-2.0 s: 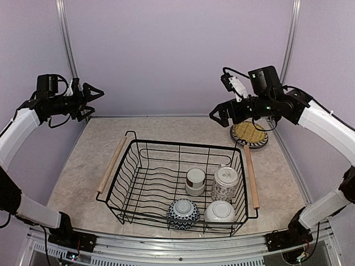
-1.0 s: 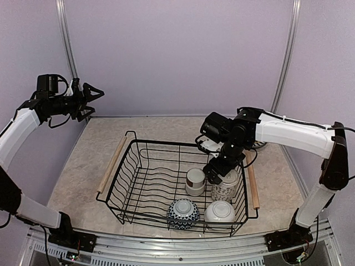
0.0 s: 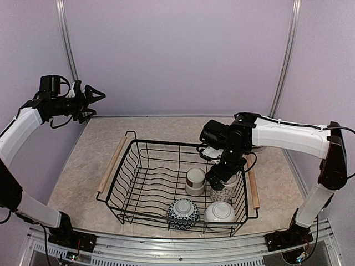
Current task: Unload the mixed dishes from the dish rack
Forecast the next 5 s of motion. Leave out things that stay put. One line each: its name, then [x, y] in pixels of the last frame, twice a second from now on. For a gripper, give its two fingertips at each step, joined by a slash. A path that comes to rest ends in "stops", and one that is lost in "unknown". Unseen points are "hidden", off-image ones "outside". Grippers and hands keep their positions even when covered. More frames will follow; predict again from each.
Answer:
white patterned mug with orange interior: [224, 186] [224, 186] [221, 179] [217, 163] [214, 140] [201, 148] [184, 151] [174, 148] [169, 136] [166, 128] [166, 122]
robot's left gripper: [96, 111]/[105, 96] [96, 111]/[105, 95] [96, 111]/[105, 95] [98, 111]/[107, 96] [102, 111]/[110, 96] [104, 111]/[113, 96] [106, 110]/[114, 96] [111, 109]/[119, 95] [121, 124]/[124, 106] [143, 130]/[146, 114] [157, 123]/[159, 115]
robot's right gripper: [214, 188]/[231, 171] [215, 187]/[230, 172] [214, 183]/[229, 168] [209, 162]/[226, 149] [209, 126]/[227, 122] [195, 132]/[213, 133] [178, 136]/[194, 141] [174, 128]/[187, 138] [173, 117]/[183, 131] [172, 108]/[179, 123] [172, 104]/[177, 121]

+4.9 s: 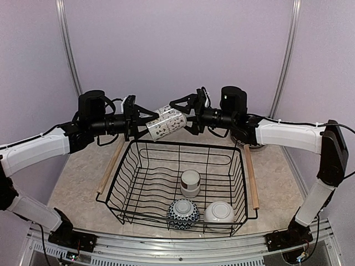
white patterned mug with orange interior: [166, 123] [167, 117] [164, 116] [153, 115] [109, 102] [90, 122] [87, 137] [89, 145] stops
robot's left gripper: [156, 125]/[158, 116] [160, 113]/[160, 110] [161, 107]/[162, 105] [153, 106]/[154, 104] [110, 91]/[110, 90] [96, 115]/[98, 114] [95, 133]/[96, 132] [96, 140]/[98, 139] [96, 140]/[103, 137] [92, 127]/[105, 120] [93, 109]/[106, 100]
robot's right gripper: [172, 104]/[177, 120] [174, 101]/[176, 118] [179, 98]/[181, 115] [184, 100]/[190, 113] [201, 108]/[217, 115] [213, 112]/[231, 116] [203, 126]/[224, 124] [186, 129]/[209, 122] [180, 144]/[202, 132] [175, 167]/[196, 155] [181, 183]/[201, 172]

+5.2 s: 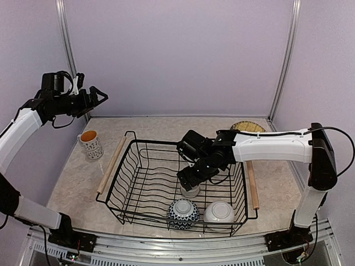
white cup with brown band: [190, 183] [190, 184] [187, 174] [183, 142] [177, 115] [163, 113] [155, 112] [154, 114] [135, 104] [111, 114] [108, 141]
robot's left gripper: [93, 106]/[107, 97] [97, 104]/[111, 96] [98, 104]/[112, 96] [112, 107]/[123, 100] [141, 114]/[143, 105] [149, 119]/[148, 110] [151, 118]/[150, 113] [149, 113]/[149, 113] [135, 105]/[135, 104] [115, 111]/[115, 110] [115, 140]/[116, 140]
robot's right gripper: [182, 185]/[201, 175] [181, 185]/[197, 177] [181, 180]/[196, 173] [188, 136]/[201, 136] [177, 112]/[184, 116] [164, 108]/[167, 113] [160, 110]/[162, 115] [159, 109]/[162, 115] [161, 112]/[168, 119] [162, 116]/[172, 122] [166, 117]/[176, 123]

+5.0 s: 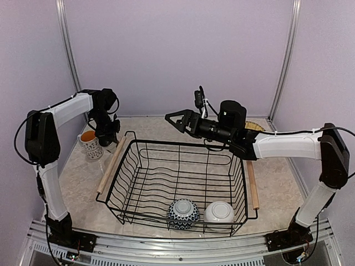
white cup with brown band: [108, 144] [109, 150] [109, 152] stops
blue zigzag bowl with red interior: [183, 214] [183, 214] [183, 214] [183, 214] [183, 214] [183, 214] [183, 214] [183, 214] [183, 214] [183, 211] [180, 201]
robot's left gripper: [115, 143]/[116, 142] [115, 151]/[116, 151] [113, 152]/[118, 152] [107, 131]/[118, 129] [100, 111]/[113, 106] [98, 103]/[111, 99] [99, 103]/[112, 99] [100, 104]/[113, 100] stops
robot's right gripper: [166, 117]/[177, 123] [169, 117]/[180, 122] [169, 119]/[181, 124] [164, 129]/[182, 128] [163, 150]/[184, 141] [169, 189]/[187, 174] [174, 211]/[188, 194] [178, 214]/[189, 200] [180, 213]/[188, 202] [181, 211]/[187, 202] [178, 197]/[186, 189]

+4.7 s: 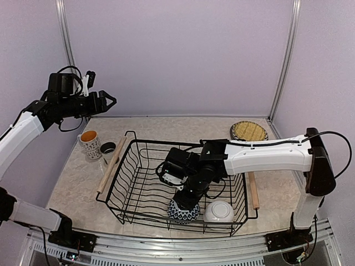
blue zigzag bowl with red interior: [184, 209] [179, 194] [186, 180] [188, 164] [190, 149] [189, 145] [177, 171] [183, 203] [186, 206] [187, 204] [188, 203]
robot's left gripper: [102, 105]/[116, 101] [103, 104]/[116, 100] [119, 106]/[130, 101] [150, 134]/[159, 123] [170, 147]/[177, 132] [187, 141]/[187, 131] [189, 137]/[189, 136] [181, 146]/[186, 134] [176, 174]/[190, 172] [174, 193]/[189, 195] [176, 198]/[181, 199]
robot's right gripper: [181, 207]/[188, 198] [177, 193]/[186, 186] [187, 179]/[197, 174] [188, 165]/[199, 161] [194, 150]/[205, 146] [194, 145]/[204, 142] [197, 139]/[201, 138] [197, 144]/[206, 142] [206, 144]/[217, 142] [215, 142]/[227, 140] [214, 143]/[226, 141]

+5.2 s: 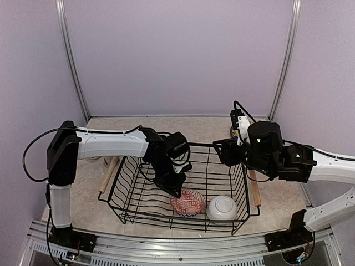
blue zigzag bowl with red interior: [188, 202] [189, 199] [169, 160] [116, 121] [69, 142] [73, 162] [76, 168] stops
robot's left gripper: [178, 197]/[180, 198] [178, 194]/[179, 194] [165, 160]/[166, 160] [100, 114]/[101, 114] [59, 157]/[59, 157] [64, 172]/[65, 171] [68, 174]/[69, 172] [68, 176]/[71, 167] [62, 151]/[67, 136] [86, 95]/[95, 81] [96, 102]/[107, 92]
robot's right gripper: [214, 143]/[226, 141] [215, 142]/[227, 140] [222, 133]/[242, 132] [220, 134]/[244, 132] [218, 135]/[242, 134] [218, 135]/[242, 133] [218, 135]/[242, 134] [219, 137]/[243, 135] [213, 146]/[238, 141] [202, 177]/[224, 166] [207, 199]/[224, 191]

